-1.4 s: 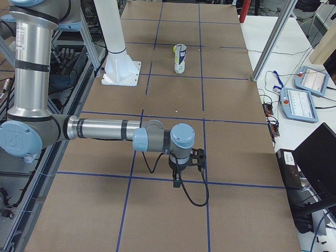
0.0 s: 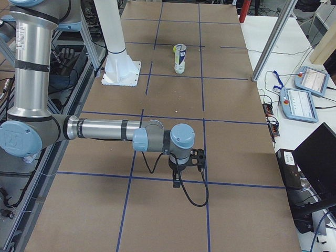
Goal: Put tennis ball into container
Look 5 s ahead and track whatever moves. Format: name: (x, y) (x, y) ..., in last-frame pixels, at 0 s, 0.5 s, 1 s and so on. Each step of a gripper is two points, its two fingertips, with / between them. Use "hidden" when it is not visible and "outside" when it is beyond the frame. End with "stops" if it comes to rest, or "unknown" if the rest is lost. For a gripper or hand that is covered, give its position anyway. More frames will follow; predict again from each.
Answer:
right gripper: outside outside outside (192, 20)/(191, 15) (188, 32)/(186, 28) (183, 43)/(182, 38) (179, 47)/(178, 42) (178, 50)/(177, 44) (177, 52)/(176, 47) (177, 52)/(176, 47) (177, 48)/(176, 44)

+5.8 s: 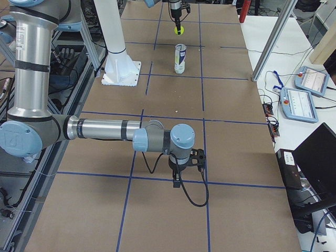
yellow tennis ball: (179, 30) (179, 35) (180, 39) (180, 41) (180, 42) (180, 44) (181, 50) stops
right gripper: (179, 34)/(178, 29) (180, 38)/(179, 33) (181, 43)/(179, 38) (181, 46)/(180, 40) (181, 46)/(180, 40) (182, 46)/(180, 40) (183, 44)/(181, 37) (190, 26)/(189, 20) (198, 9)/(197, 4) outside outside

